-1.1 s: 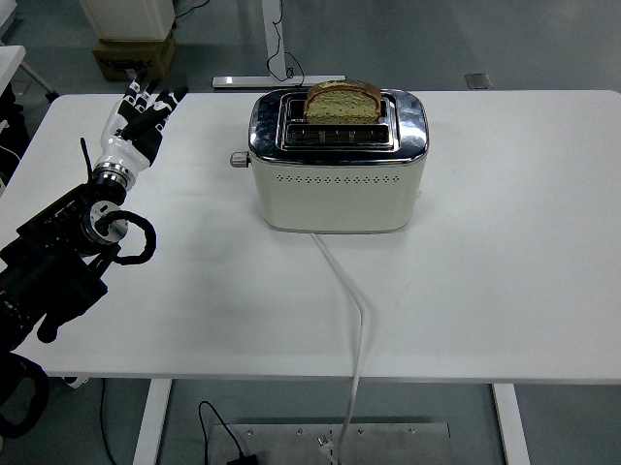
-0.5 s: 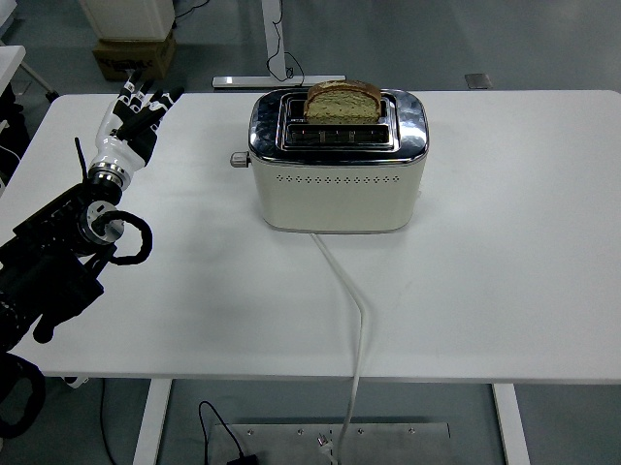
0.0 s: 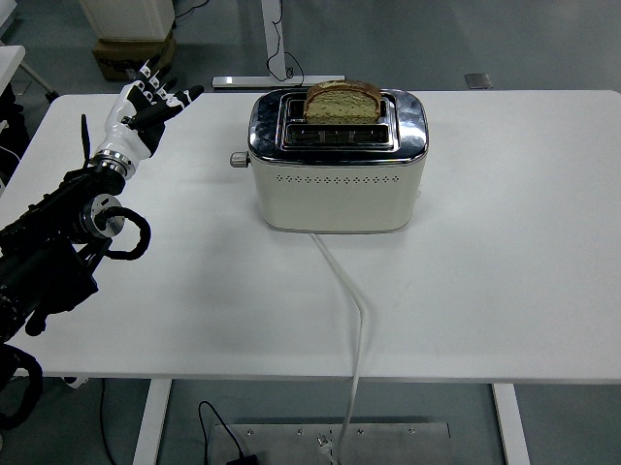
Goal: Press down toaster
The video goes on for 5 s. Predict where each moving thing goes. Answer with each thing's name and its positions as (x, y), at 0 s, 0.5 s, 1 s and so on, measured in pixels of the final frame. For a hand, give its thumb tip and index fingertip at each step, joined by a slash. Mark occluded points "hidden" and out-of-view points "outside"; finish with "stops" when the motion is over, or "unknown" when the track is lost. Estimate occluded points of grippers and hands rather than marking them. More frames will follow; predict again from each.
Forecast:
silver toaster lever: (240, 160) (240, 160) (240, 160) (240, 160) (240, 160) (240, 160) (240, 160) (241, 162) (245, 170) (246, 177) (247, 184)
slice of bread: (343, 108) (343, 108) (343, 108) (343, 108) (343, 108) (343, 108) (343, 108) (344, 109) (344, 115) (344, 121) (343, 124)
black and white robot hand: (203, 88)/(157, 56) (217, 115)/(182, 63) (237, 153)/(223, 71) (228, 183)/(232, 94) (207, 197)/(219, 107) (195, 225)/(222, 140) (202, 232)/(234, 150) (211, 238)/(244, 159) (214, 248)/(248, 170) (212, 256)/(248, 177) (215, 263)/(250, 184)

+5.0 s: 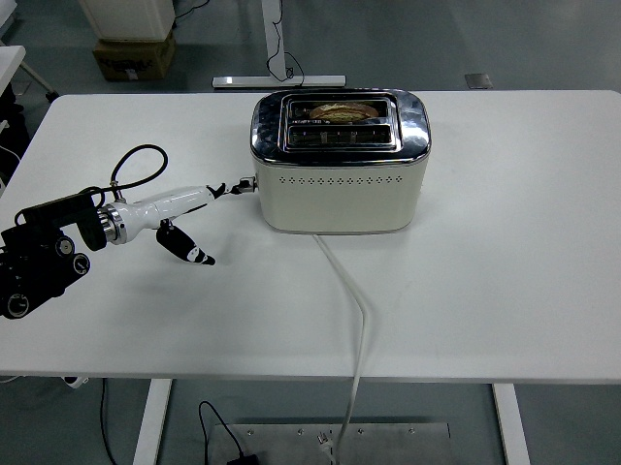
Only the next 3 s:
silver toaster lever: (247, 184) (247, 186) (242, 163) stops
slice of bread: (343, 124) (343, 124) (344, 99) stops
black and white robot hand: (215, 263)/(250, 184) (210, 263)/(244, 184) (198, 262)/(223, 186) (199, 174)/(186, 91) (168, 101)/(124, 31) (165, 97)/(116, 55) (153, 89)/(106, 65)

